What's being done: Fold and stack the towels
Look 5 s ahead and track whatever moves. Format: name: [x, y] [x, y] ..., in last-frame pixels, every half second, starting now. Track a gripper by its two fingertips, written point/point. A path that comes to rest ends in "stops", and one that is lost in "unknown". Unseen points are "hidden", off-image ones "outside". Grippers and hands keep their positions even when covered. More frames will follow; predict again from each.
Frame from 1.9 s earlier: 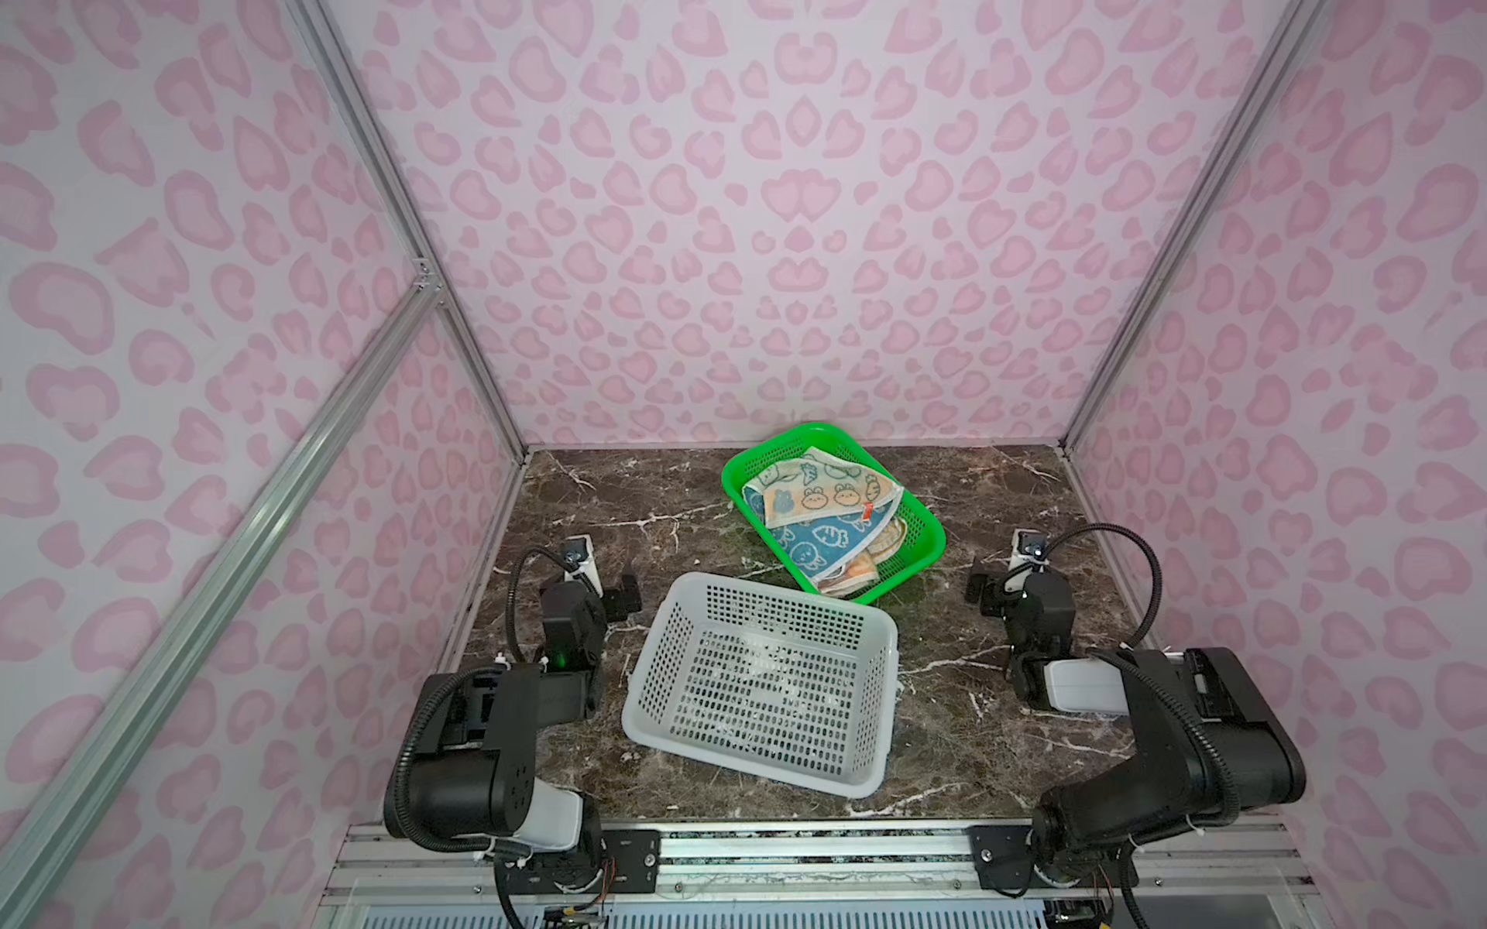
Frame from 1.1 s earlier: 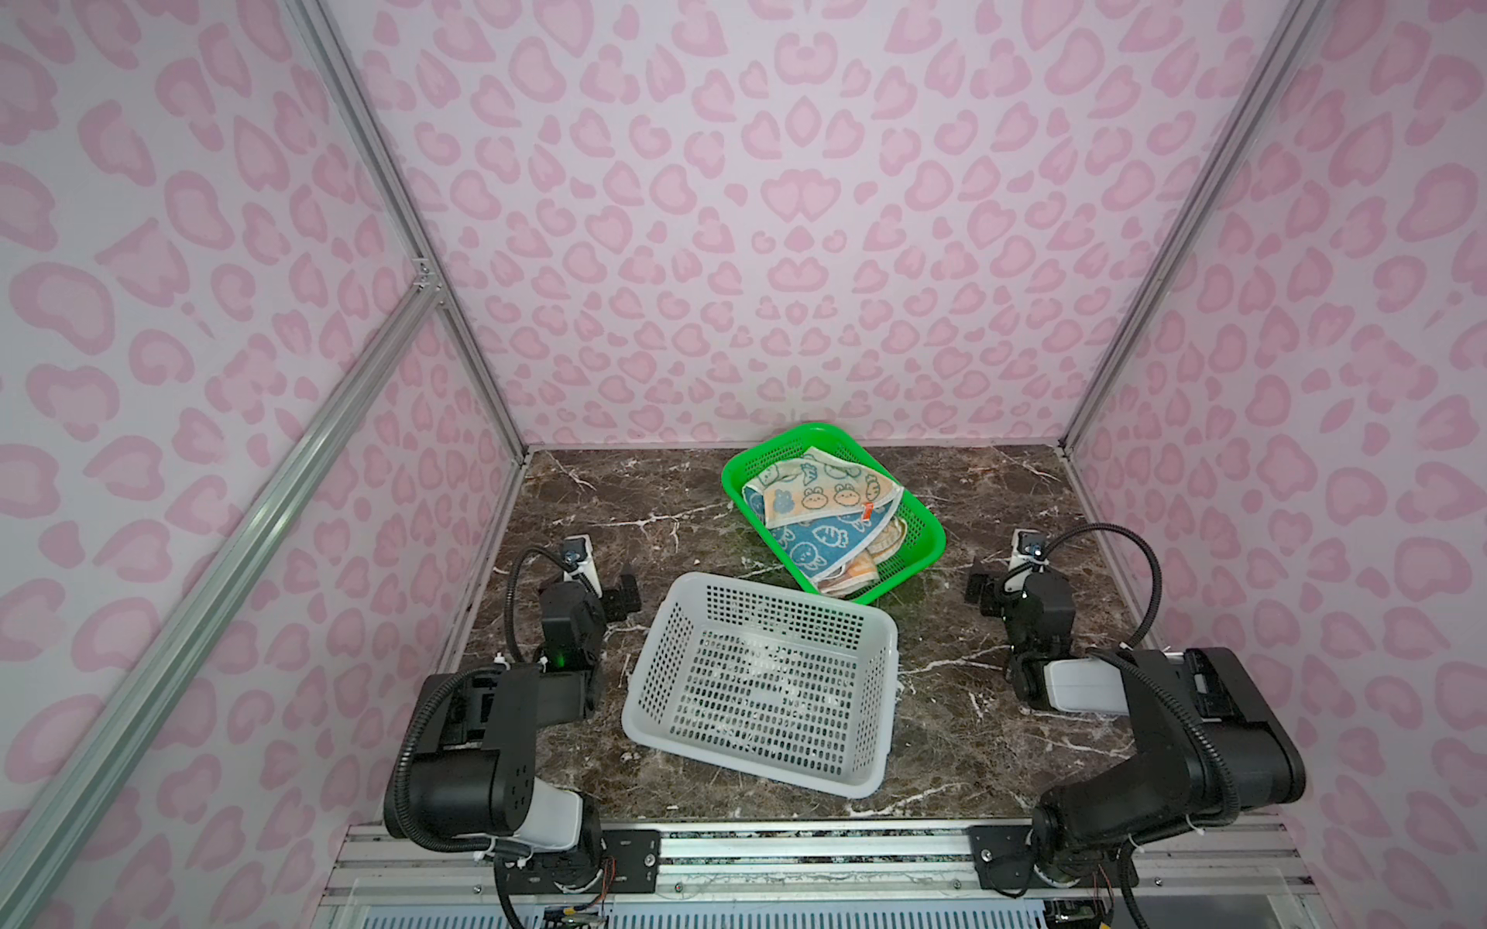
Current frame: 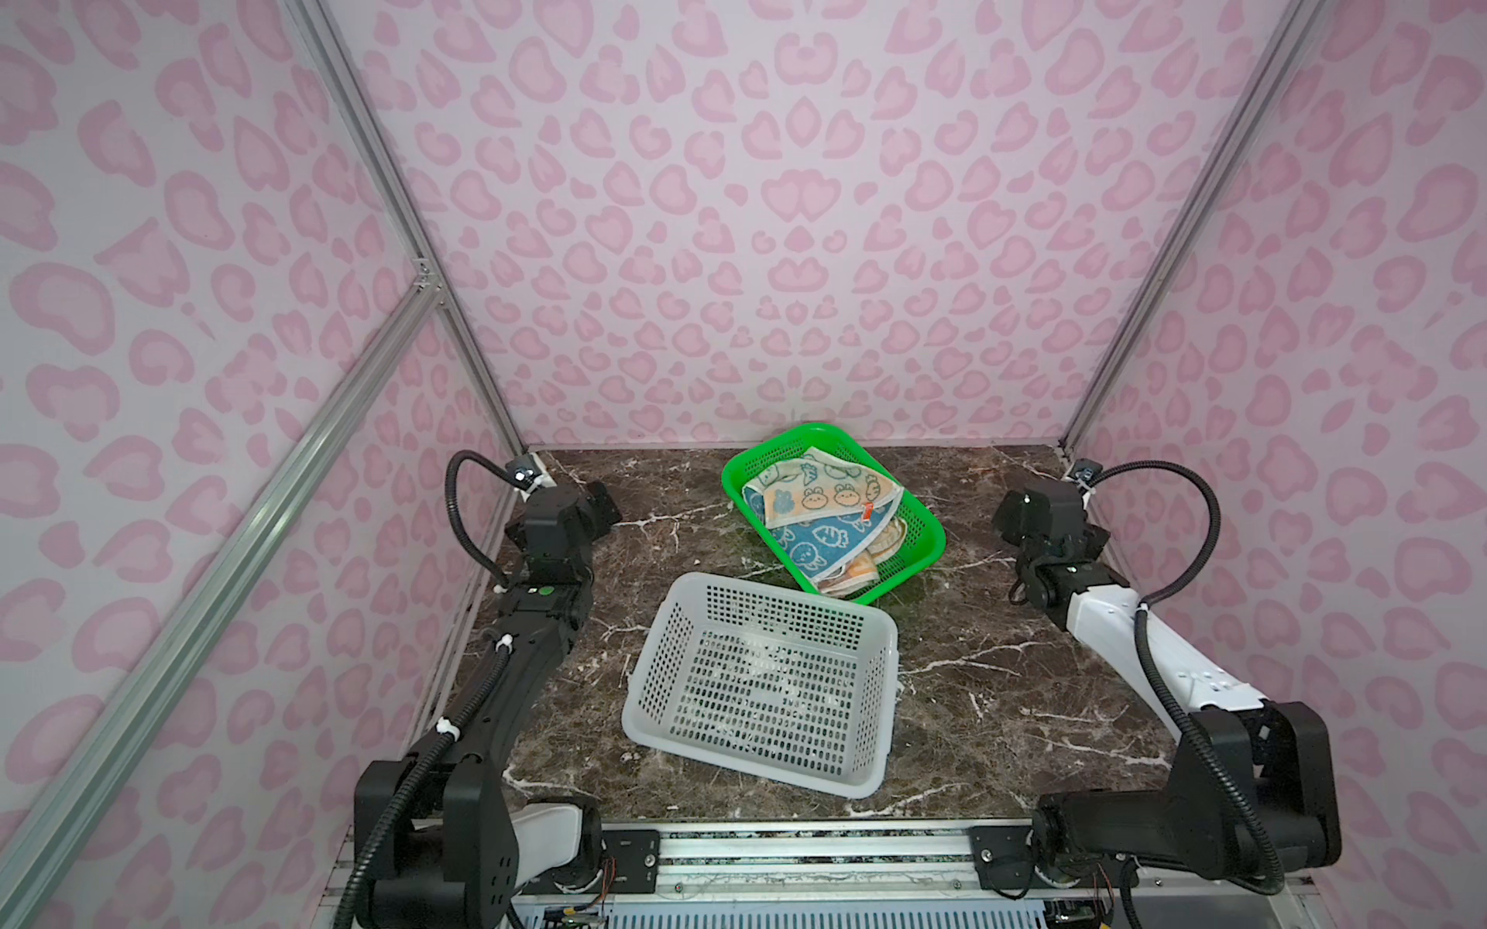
green plastic basket: [834, 513] [834, 513] [834, 513] [846, 499] [910, 508] [932, 511] [935, 511] [964, 518] [1018, 536] [1039, 543] [1043, 543]
blue and cream rabbit towel: [825, 511] [825, 511] [825, 511] [834, 497] [899, 504] [920, 508] [923, 509] [954, 516] [1008, 532] [1029, 538] [1035, 539]
orange patterned towel: [846, 536] [846, 536] [846, 536] [846, 520] [910, 529] [932, 532] [933, 532] [963, 540] [1016, 558] [1036, 564] [1040, 564]
robot's left gripper: [541, 508]/[598, 481] [676, 506]/[733, 493] [706, 511]/[761, 499] [722, 522]/[776, 511] [736, 519]/[789, 510] [740, 520]/[794, 510] [733, 527]/[787, 517] [735, 529]/[789, 519] [744, 531]/[797, 521] [759, 533]/[811, 523] [761, 533]/[813, 522]
robot's right gripper: [1018, 499]/[1078, 526] [911, 502]/[958, 503] [886, 495]/[916, 488] [907, 501]/[921, 496] [981, 516]/[1006, 509] [895, 486]/[948, 478] [838, 505]/[868, 501] [877, 517]/[885, 516] [935, 542]/[942, 541] [954, 547]/[961, 545] [962, 550]/[969, 547]

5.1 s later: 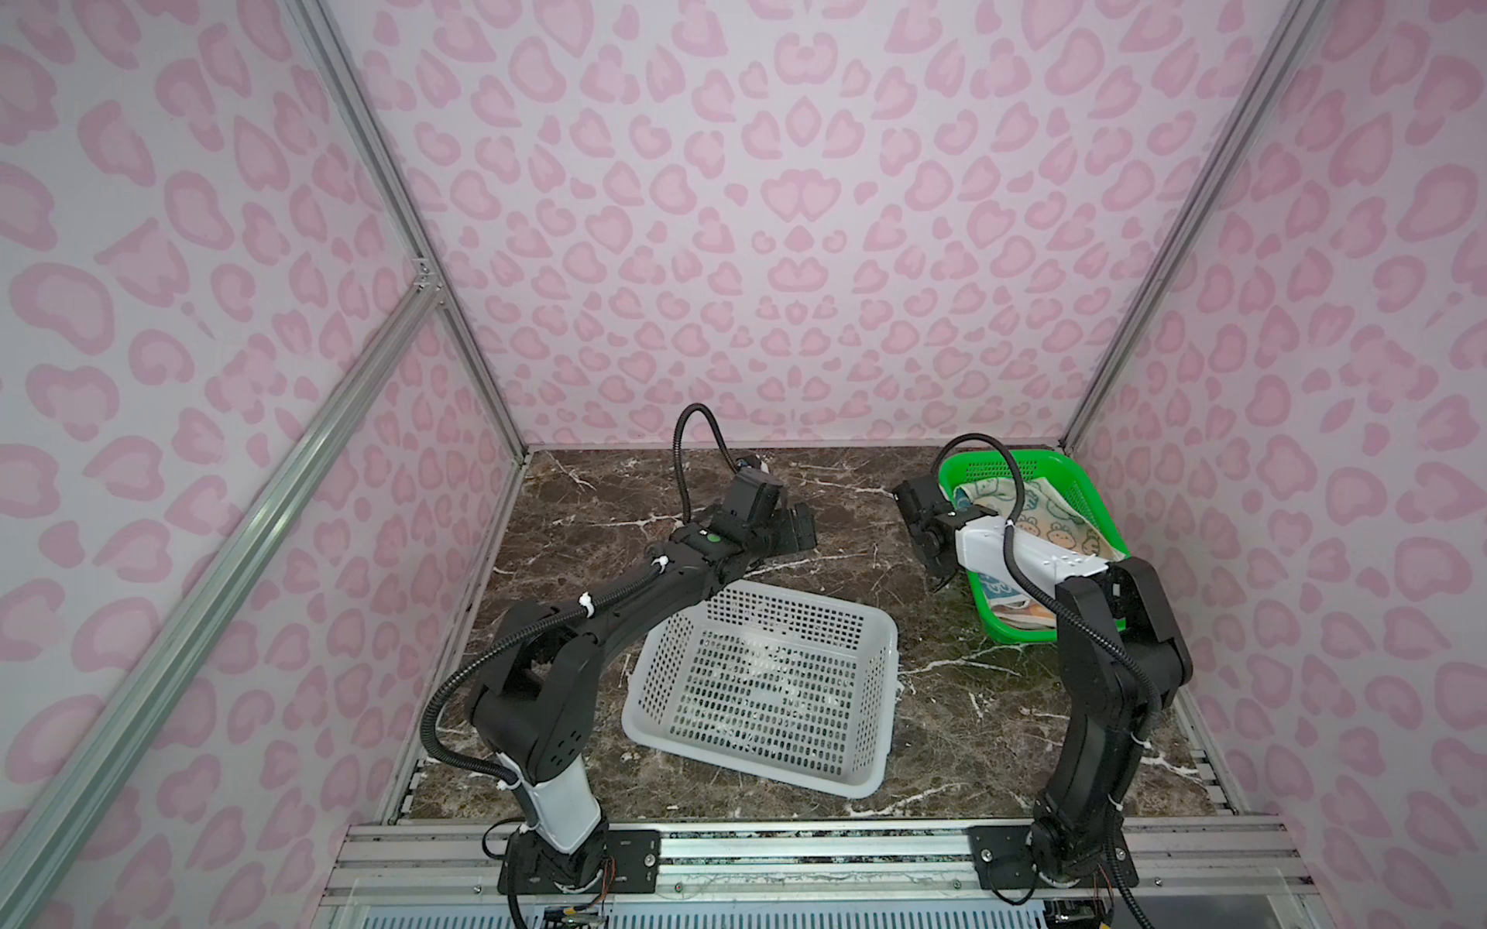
white plastic basket: [762, 683] [762, 683] [762, 683] [762, 683] [762, 683] [764, 669] [748, 615] [747, 569] [749, 552] stops
robot's left gripper: [760, 531]/[812, 520] [759, 531]/[812, 520] [745, 521]/[797, 506] [677, 522]/[722, 493] [668, 524]/[712, 493] [661, 520]/[704, 489] [656, 522]/[700, 491] [656, 525]/[700, 494] [655, 529]/[699, 497] [660, 541]/[703, 509] [663, 545]/[706, 514]
robot's right gripper: [964, 550]/[970, 548] [970, 551]/[976, 549] [926, 541]/[969, 524] [812, 570]/[846, 545] [773, 604]/[797, 577] [781, 591]/[793, 577] [801, 557]/[805, 555] [834, 533]/[839, 534] [818, 507]/[853, 509] [777, 479]/[813, 446] [784, 497]/[807, 462]

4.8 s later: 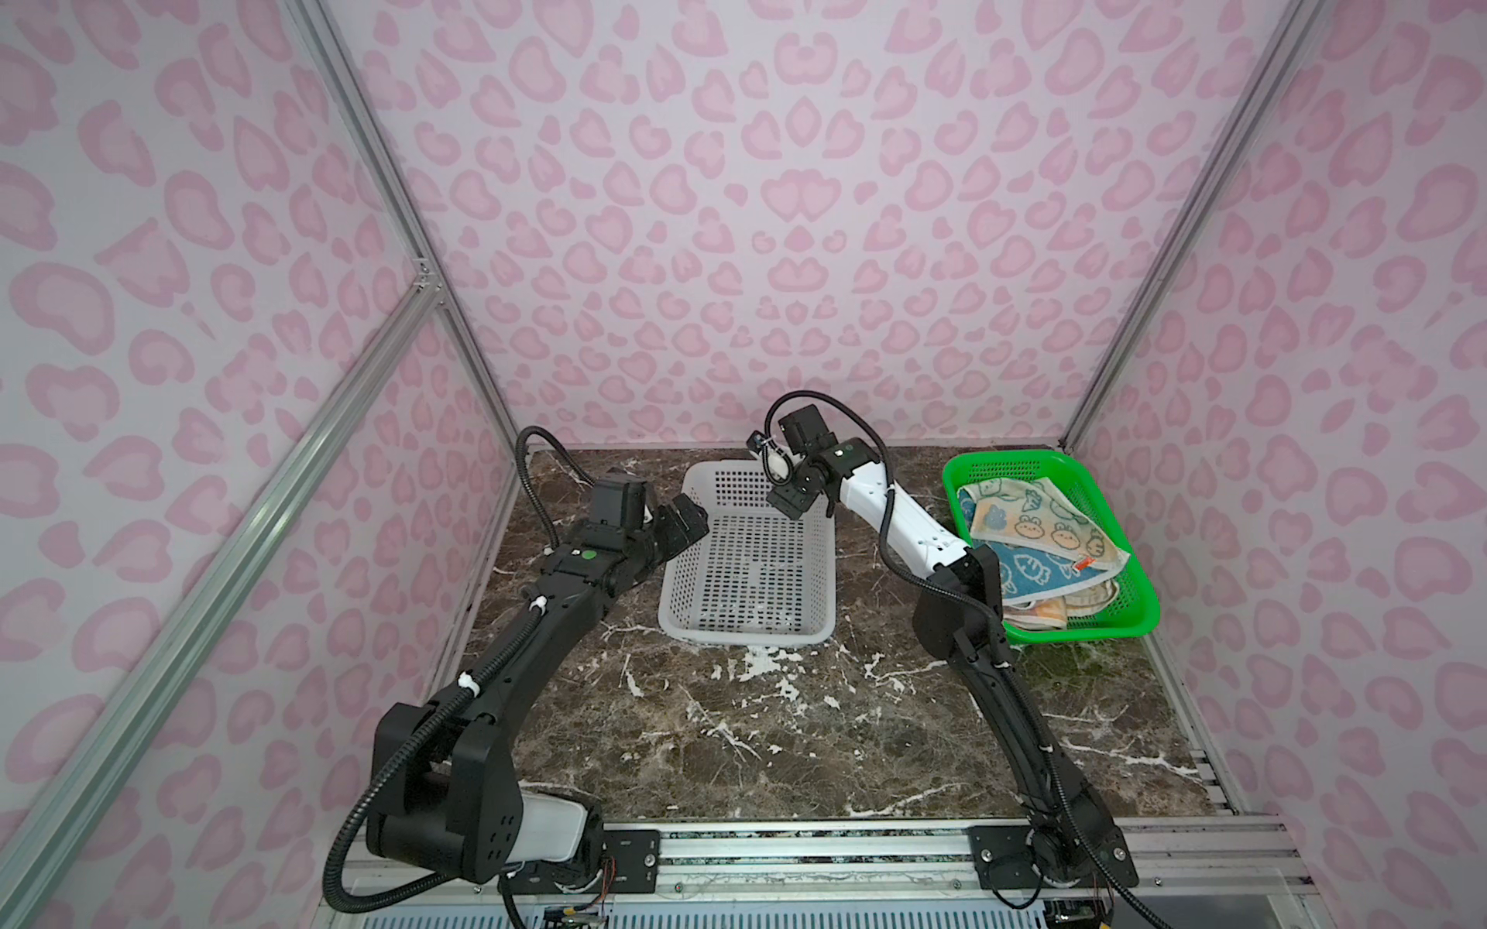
white plastic basket: [750, 553] [748, 553] [733, 535] [712, 517] [669, 500] [627, 484] stops
robot's left gripper: [662, 545]/[705, 514] [663, 543]/[707, 512] [662, 544]/[707, 514] [644, 539]/[688, 506] [611, 552]/[652, 513] [605, 571]/[642, 528] [602, 578]/[631, 529] [599, 578]/[617, 525] [606, 551]/[614, 526] [615, 534]/[615, 532] [583, 536]/[583, 531]
robot's right gripper: [779, 501]/[805, 463] [794, 487]/[809, 465] [807, 485]/[815, 476] [804, 502]/[811, 498] [756, 509]/[762, 509] [716, 500]/[721, 501] [702, 499]/[742, 499] [733, 495]/[787, 485] [783, 519]/[836, 504] stops

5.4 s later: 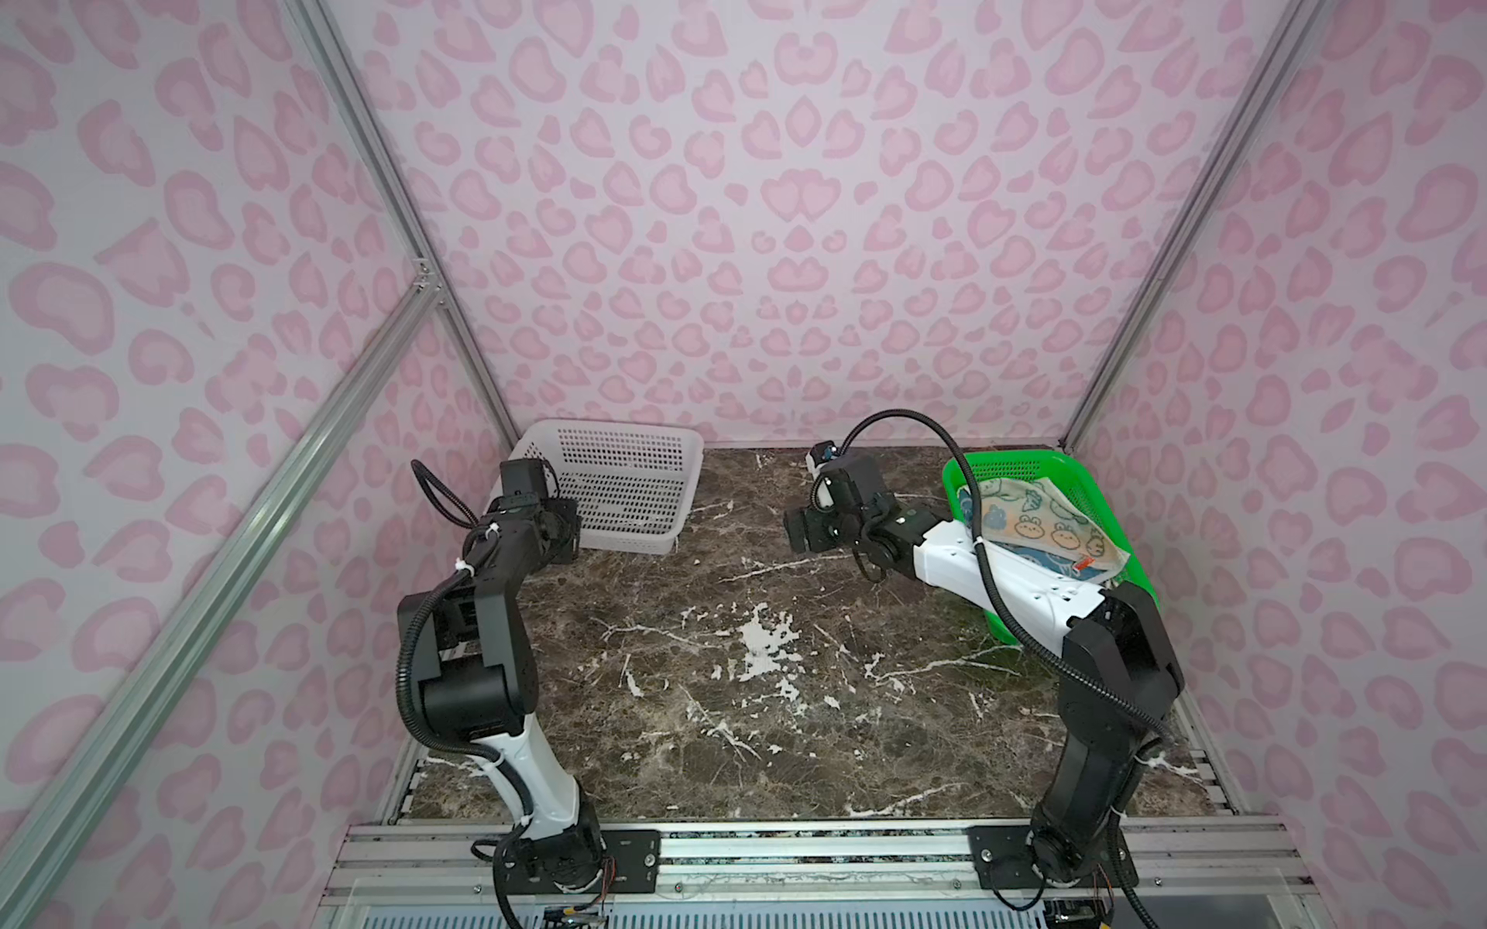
blue and cream rabbit towel: [1041, 539] [1041, 539] [1041, 539] [1040, 540] [1039, 543] [1036, 546] [1026, 547] [1022, 548] [1022, 547] [1004, 535] [969, 544]
robot's left gripper: [574, 533]/[574, 528] [573, 561]/[577, 514] [574, 527]/[592, 473] [698, 464]/[742, 434] [751, 450]/[795, 431] [741, 499]/[787, 480] [730, 555]/[777, 539] [734, 551]/[781, 540] [735, 547]/[783, 536] [724, 543]/[770, 529] [716, 547]/[762, 529]
robot's right gripper: [788, 522]/[840, 507] [797, 518]/[850, 507] [900, 490]/[957, 497] [992, 506]/[1040, 535] [994, 502]/[1012, 517] [987, 526]/[1017, 548] [991, 552]/[1033, 577] [1009, 540]/[1049, 564] [1033, 530]/[1035, 531] [958, 488]/[959, 489] [835, 483]/[837, 483]

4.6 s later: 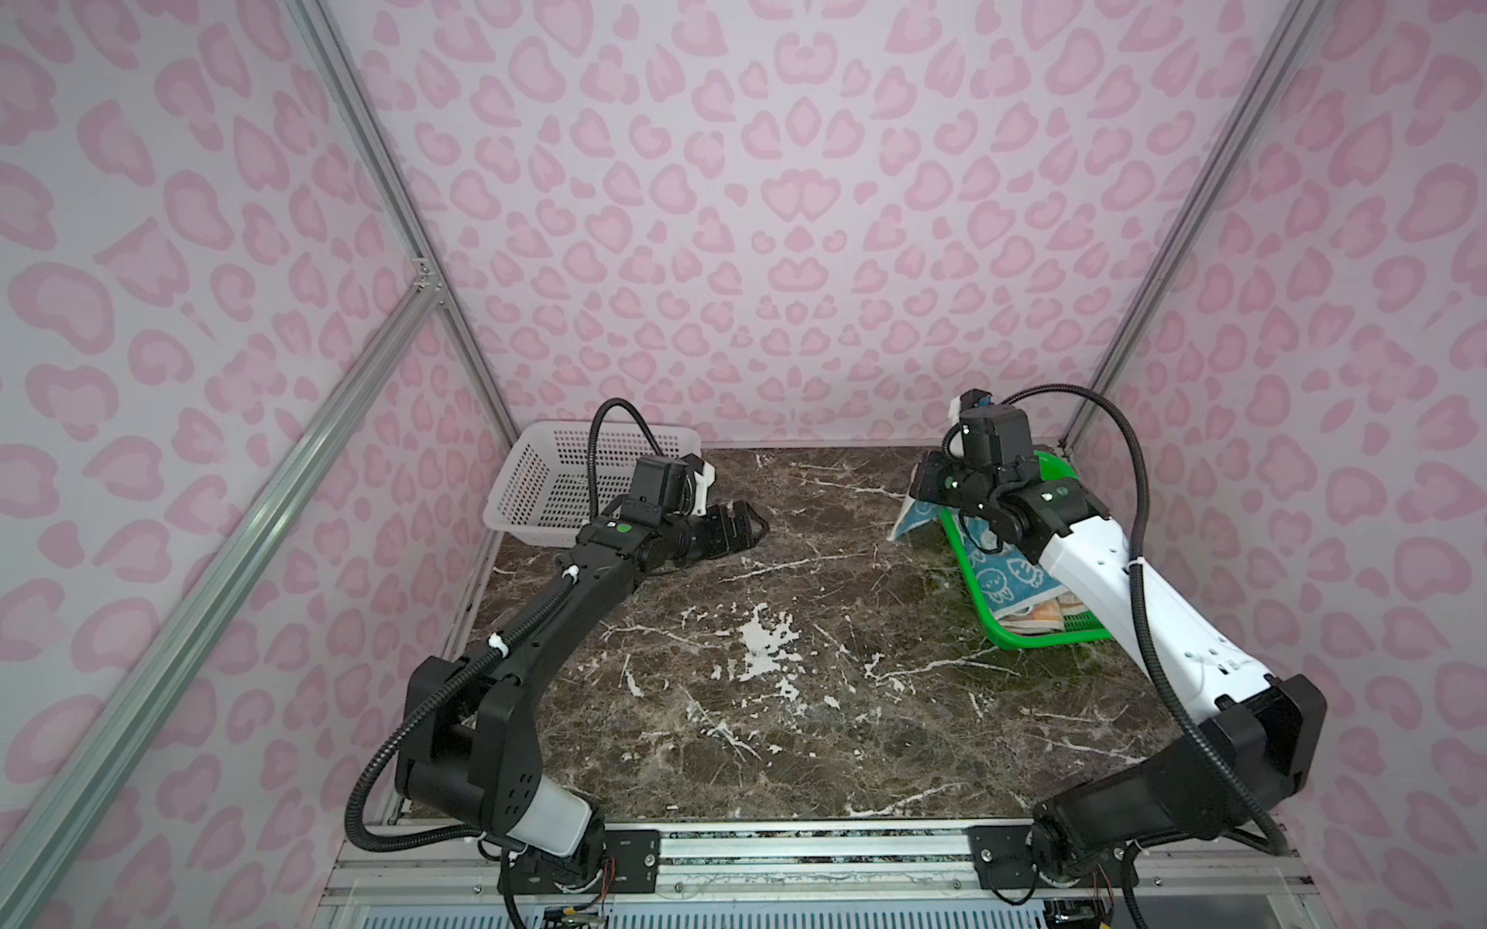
blue and cream rabbit towel: [994, 530] [960, 549] [947, 560] [940, 570] [923, 567] [892, 593] [873, 594] [844, 592] [789, 594] stops
robot's left gripper: [722, 543]/[768, 528] [710, 557]/[756, 537] [704, 586]/[750, 562] [722, 597]/[769, 576] [717, 602]/[765, 581] [682, 606]/[729, 580] [713, 599]/[762, 579] [708, 608]/[757, 587] [700, 618]/[751, 598] [709, 634]/[760, 615] [711, 645]/[757, 629]
robot's right gripper: [922, 468]/[923, 468] [814, 512]/[815, 512] [782, 574]/[817, 577] [830, 597]/[872, 601] [805, 606]/[814, 606] [766, 569]/[790, 567] [879, 589]/[923, 594] [803, 600]/[844, 601] [794, 564]/[837, 570] [842, 650]/[878, 644] [851, 643]/[853, 643]

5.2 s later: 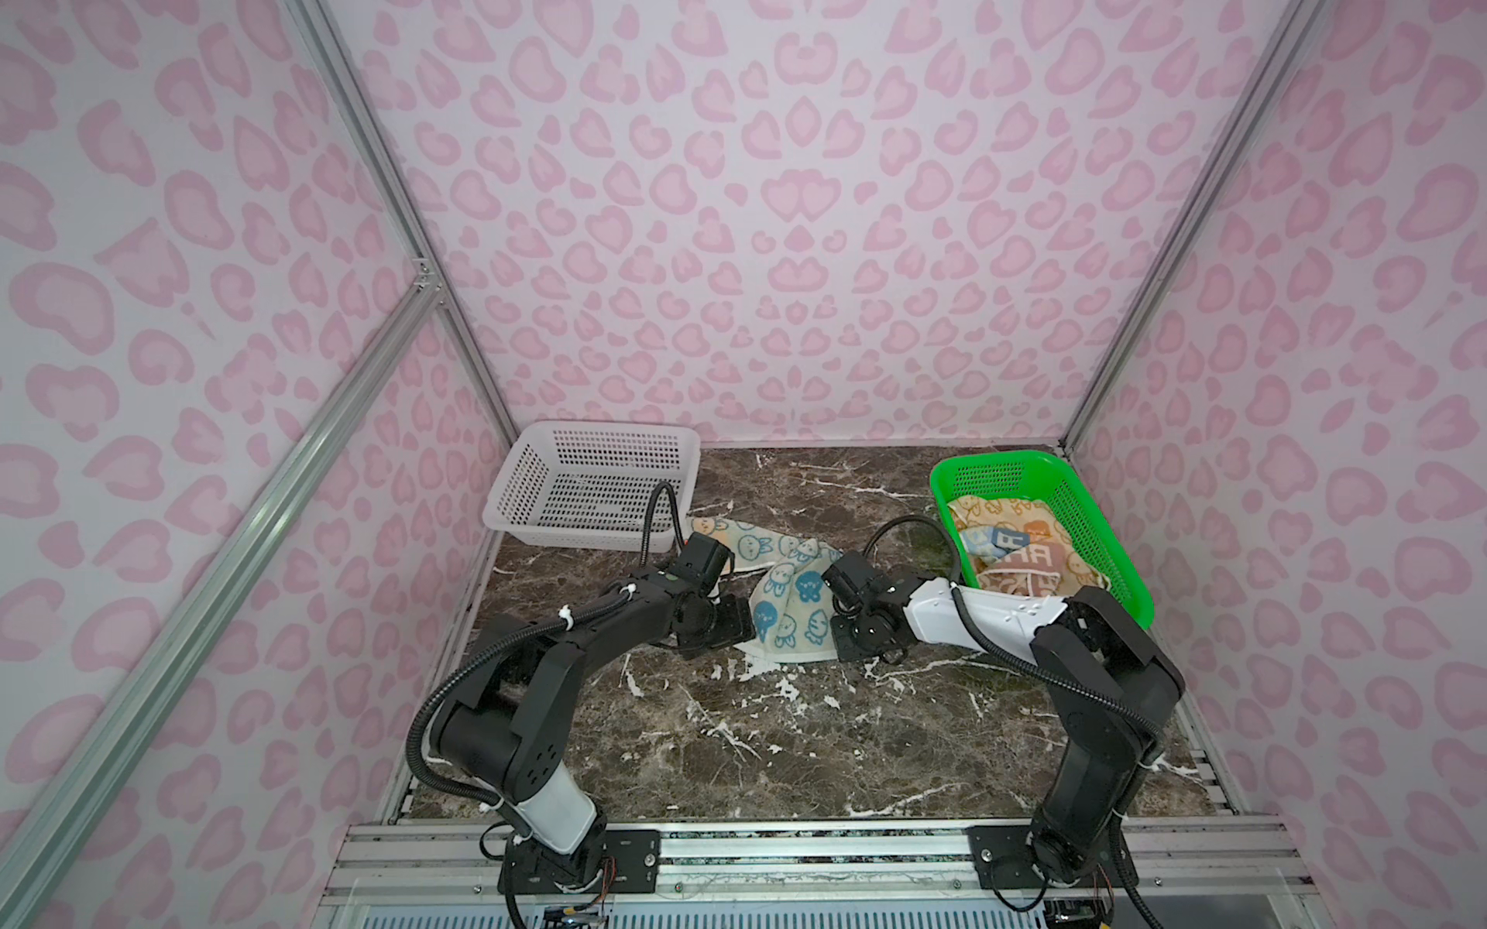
blue and cream rabbit towel: [778, 590] [778, 590] [778, 590] [778, 590] [782, 579] [794, 498] [811, 476] [815, 553] [825, 574] [826, 589] [827, 604]
robot's left gripper: [717, 647]/[756, 634] [726, 649]/[751, 645] [726, 652]/[740, 653] [734, 653]/[742, 653] [749, 633]/[750, 633] [734, 454]/[736, 453] [708, 389]/[710, 389] [707, 408]/[709, 408] [739, 438]/[741, 438] [746, 502]/[748, 501] [756, 603]/[758, 602]
robot's right gripper: [854, 644]/[855, 644] [854, 646]/[856, 646] [852, 645]/[853, 645] [849, 646]/[850, 645] [846, 610]/[847, 610] [865, 459]/[867, 459] [902, 420]/[904, 420] [921, 415]/[923, 414] [883, 459]/[883, 460] [878, 514]/[879, 514] [892, 622]/[894, 622]

